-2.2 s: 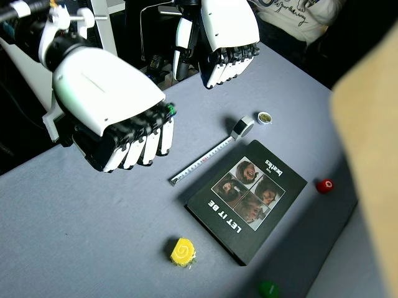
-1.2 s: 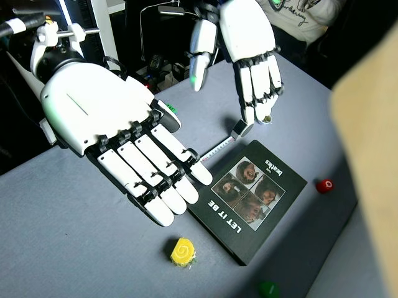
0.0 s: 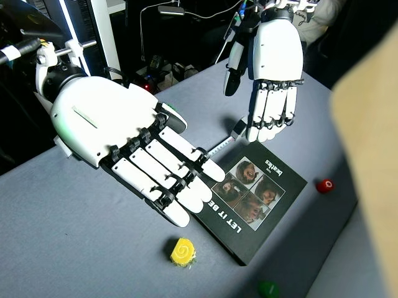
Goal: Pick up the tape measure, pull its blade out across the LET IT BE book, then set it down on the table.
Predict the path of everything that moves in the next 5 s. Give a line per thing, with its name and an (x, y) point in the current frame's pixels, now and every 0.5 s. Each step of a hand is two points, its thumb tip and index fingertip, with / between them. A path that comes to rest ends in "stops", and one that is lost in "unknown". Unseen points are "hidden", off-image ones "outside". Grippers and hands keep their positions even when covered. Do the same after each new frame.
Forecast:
left robot hand: (183, 129)/(222, 178) (190, 105)/(236, 145) (188, 106)/(233, 143) stops
right robot hand: (228, 94)/(251, 140) (227, 92)/(234, 132) (236, 98)/(261, 133) (230, 101)/(248, 132) (226, 101)/(240, 133) (225, 101)/(239, 135) (242, 101)/(258, 133) (231, 100)/(247, 132) (228, 102)/(245, 132) (238, 104)/(262, 131) (242, 106)/(271, 129)

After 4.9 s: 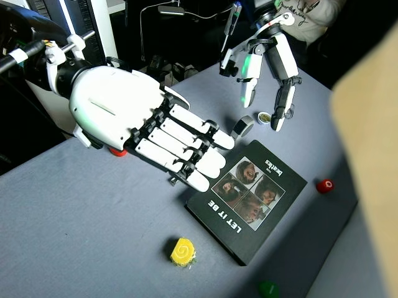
grey tape measure: (243, 128) (243, 128) (243, 128) (243, 128) (243, 128) (243, 128) (243, 128) (243, 128) (240, 126) (236, 122) (235, 120)
left robot hand: (187, 107)/(232, 145) (187, 107)/(232, 146) (188, 106)/(233, 145) (191, 104)/(236, 144) (195, 102)/(239, 143) (200, 96)/(246, 138) (202, 95)/(248, 137) (203, 94)/(249, 137) (203, 94)/(249, 137) (203, 94)/(249, 137) (203, 97)/(246, 140)
right robot hand: (246, 106)/(275, 130) (239, 110)/(268, 131) (234, 113)/(264, 134) (229, 115)/(257, 136) (225, 117)/(252, 138) (225, 119)/(250, 139) (226, 120)/(251, 139) (226, 120)/(250, 138) (227, 120)/(248, 136) (227, 118)/(242, 130) (225, 117)/(240, 130)

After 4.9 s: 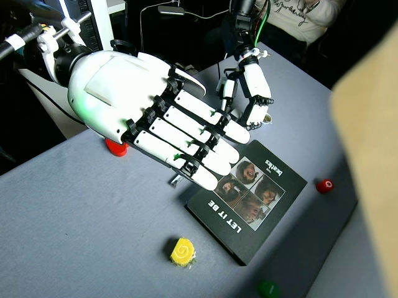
grey tape measure: (233, 120) (246, 120) (270, 118) (283, 116) stops
left robot hand: (203, 94)/(248, 139) (200, 108)/(242, 146) (204, 131)/(242, 156) (221, 163)/(253, 177) (232, 184)/(256, 190) (228, 188)/(244, 195) (227, 191)/(240, 196) (226, 192)/(238, 197) (226, 194)/(235, 198) (225, 195)/(234, 199) (222, 195)/(231, 201)
right robot hand: (224, 117)/(239, 129) (235, 118)/(250, 132) (257, 116)/(273, 132) (270, 115)/(287, 131) (270, 115)/(288, 131) (272, 114)/(290, 131) stops

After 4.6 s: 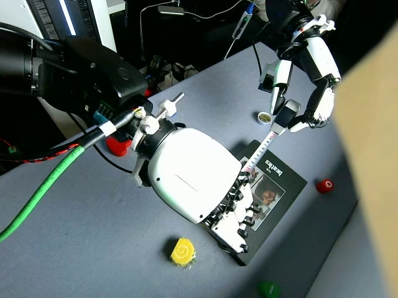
left robot hand: (225, 195)/(233, 199) (222, 195)/(230, 201) (218, 195)/(228, 203) (215, 196)/(225, 204) (197, 209)/(208, 218) (180, 223)/(191, 234) (168, 235)/(178, 247) (164, 239)/(174, 251) (164, 239)/(175, 251) (164, 234)/(187, 262) (181, 195)/(224, 252)

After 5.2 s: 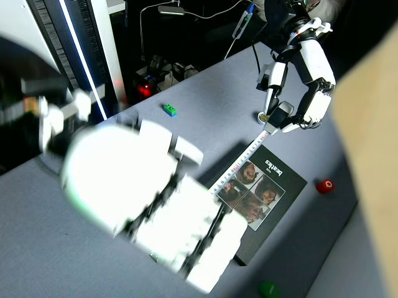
grey tape measure: (279, 116) (285, 120) (291, 126) (296, 131) (296, 132) (296, 132) (297, 132) (300, 132) (306, 132) (309, 132) (304, 134)
left robot hand: (199, 163)/(244, 225) (206, 91)/(252, 145) (204, 90)/(247, 142) (201, 90)/(243, 140) (202, 90)/(243, 140) (202, 90)/(243, 139) (202, 90)/(244, 139) (202, 91)/(244, 139) stops
right robot hand: (266, 114)/(284, 130) (272, 119)/(289, 135) (279, 124)/(295, 141) (285, 129)/(300, 145) (284, 129)/(299, 145) (285, 129)/(300, 145) (286, 130)/(300, 145) (289, 129)/(303, 145) (295, 130)/(309, 145) (298, 130)/(312, 145) (293, 131)/(307, 146)

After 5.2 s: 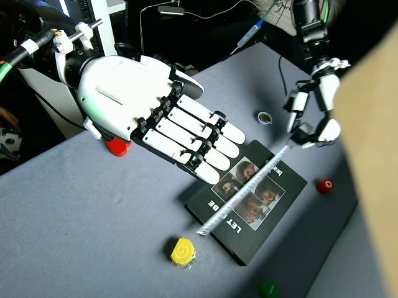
grey tape measure: (300, 135) (301, 132) (291, 121) (277, 111) (263, 112) (256, 114) (256, 117) (255, 120) (255, 126) (256, 130) (256, 130)
left robot hand: (200, 94)/(243, 140) (198, 100)/(241, 146) (198, 96)/(249, 145) (197, 101)/(250, 154) (190, 102)/(241, 151) (186, 104)/(237, 150) (184, 106)/(234, 151) (182, 109)/(233, 152) stops
right robot hand: (290, 131)/(303, 147) (290, 129)/(303, 144) (280, 118)/(293, 134) (267, 106)/(278, 123) (253, 108)/(263, 124) (247, 110)/(257, 126) (246, 113)/(256, 129) (245, 115)/(258, 132) (247, 113)/(270, 140) (246, 111)/(280, 146) (238, 104)/(280, 149)

